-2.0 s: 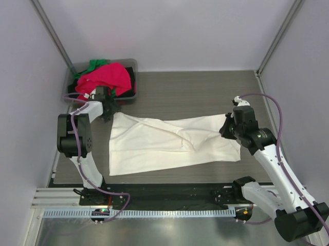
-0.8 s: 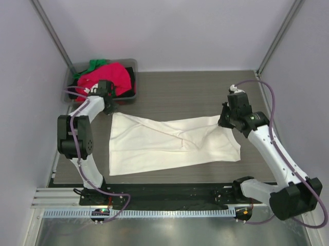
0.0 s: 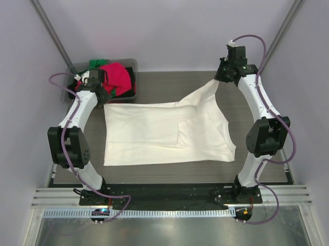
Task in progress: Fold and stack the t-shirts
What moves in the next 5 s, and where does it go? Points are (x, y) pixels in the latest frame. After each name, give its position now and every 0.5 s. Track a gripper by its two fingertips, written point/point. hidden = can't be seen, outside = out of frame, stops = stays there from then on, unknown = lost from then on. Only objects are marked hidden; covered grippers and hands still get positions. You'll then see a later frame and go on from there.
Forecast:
white t-shirt with red Coca-Cola print: (170, 131) (171, 139) (171, 140) (171, 140) (173, 132) (188, 129) stops
robot's left gripper: (104, 102)/(105, 102) (104, 119)/(104, 119) (98, 133)/(111, 124) (124, 137)/(137, 134) (132, 142)/(145, 139) (178, 159)/(190, 154) (170, 153)/(184, 150) (150, 148)/(164, 146) (146, 165)/(158, 162) (153, 170)/(162, 167) (158, 173)/(161, 172)
robot's right gripper: (216, 78)/(216, 78) (225, 109)/(225, 109) (220, 124)/(236, 132) (200, 129)/(213, 139) (203, 100)/(213, 111) (182, 77)/(191, 85) (175, 77)/(184, 84) (201, 89)/(217, 97) (203, 168)/(214, 173) (200, 178)/(206, 181) (203, 180)/(203, 180)

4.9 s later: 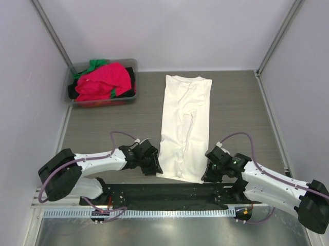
white t-shirt with red Coca-Cola print: (186, 129) (186, 128) (186, 116) (187, 111) stops
robot's left gripper: (158, 173)/(162, 172) (163, 174)/(163, 174) (163, 145)/(164, 145) (165, 118)/(165, 118) (165, 112)/(165, 112) (164, 112)/(167, 111) (155, 100)/(163, 95) (146, 124)/(155, 121) (141, 127)/(150, 123) (152, 133)/(161, 130) (158, 138)/(166, 135)
robot's right gripper: (202, 179)/(203, 180) (204, 174)/(204, 174) (208, 147)/(208, 147) (212, 123)/(212, 123) (210, 118)/(210, 118) (205, 115)/(213, 118) (198, 94)/(210, 99) (179, 125)/(188, 127) (182, 102)/(192, 102) (198, 127)/(209, 129) (204, 140)/(213, 143)

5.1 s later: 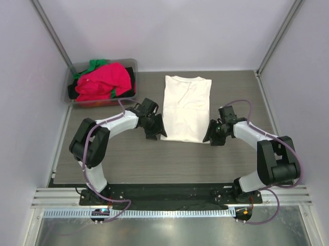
white t-shirt with red Coca-Cola print: (186, 110) (186, 110) (186, 110) (186, 112) (184, 121) (184, 125) (183, 123) (182, 120) (183, 119) (187, 118) (186, 118)
robot's left gripper: (158, 139)/(166, 136) (157, 140)/(164, 138) (161, 139)/(163, 139) (162, 141)/(162, 141) (161, 146)/(161, 146) (156, 125)/(157, 125) (154, 109)/(154, 109) (155, 103)/(155, 103) (158, 102)/(158, 102) (151, 104)/(158, 99) (167, 112)/(174, 109)
robot's right gripper: (204, 141)/(211, 144) (204, 141)/(209, 143) (206, 142)/(207, 143) (207, 143)/(207, 143) (214, 143)/(214, 143) (215, 123)/(215, 123) (209, 107)/(209, 107) (205, 102)/(205, 102) (204, 103)/(205, 103) (203, 102)/(217, 108) (189, 104)/(200, 110)

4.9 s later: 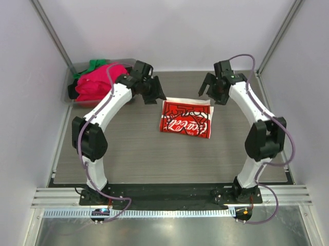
white t-shirt with red Coca-Cola print: (187, 118) (186, 118) (190, 121) (191, 122) (191, 122) (192, 121) (214, 105) (232, 90) (240, 83) stops
robot's left gripper: (158, 103)/(166, 100) (168, 127)/(174, 125) (150, 123)/(158, 122) (128, 121)/(137, 120) (109, 139)/(120, 138) (103, 139)/(116, 137) (100, 140)/(113, 137) (98, 139)/(109, 136) (97, 140)/(108, 136) (97, 139)/(108, 135) (97, 137)/(110, 133)
robot's right gripper: (200, 96)/(214, 103) (196, 130)/(202, 136) (202, 132)/(210, 138) (206, 114)/(220, 121) (208, 112)/(220, 117) (210, 114)/(212, 115) (230, 100)/(231, 100) (251, 82)/(251, 82) (253, 66)/(267, 73) (238, 55)/(253, 64) (175, 91)/(191, 95)

